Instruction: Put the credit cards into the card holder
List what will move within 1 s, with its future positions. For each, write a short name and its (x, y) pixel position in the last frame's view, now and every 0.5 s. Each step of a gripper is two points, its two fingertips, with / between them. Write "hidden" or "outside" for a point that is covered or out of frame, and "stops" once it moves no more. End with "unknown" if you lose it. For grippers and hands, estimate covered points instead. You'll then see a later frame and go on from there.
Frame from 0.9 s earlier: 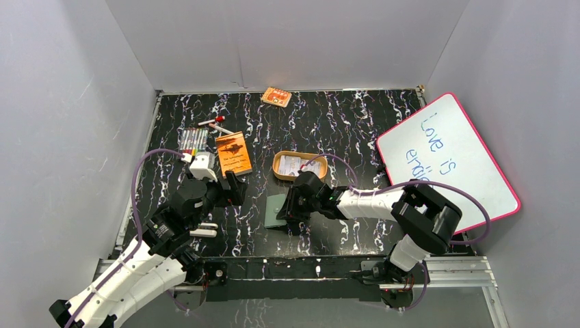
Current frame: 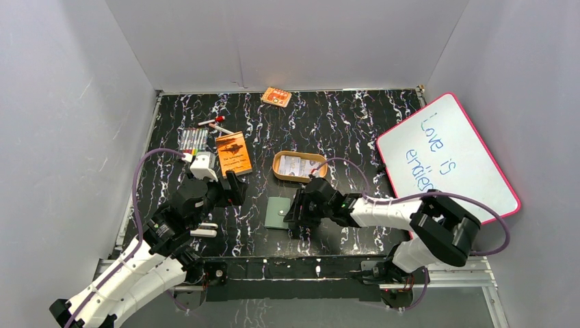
robot's left gripper: (222, 182)/(247, 183) (223, 184)/(249, 185) (220, 171)/(246, 161)
robot's right gripper: (285, 219)/(296, 222) (299, 215)/(313, 220) (320, 135)/(345, 137)

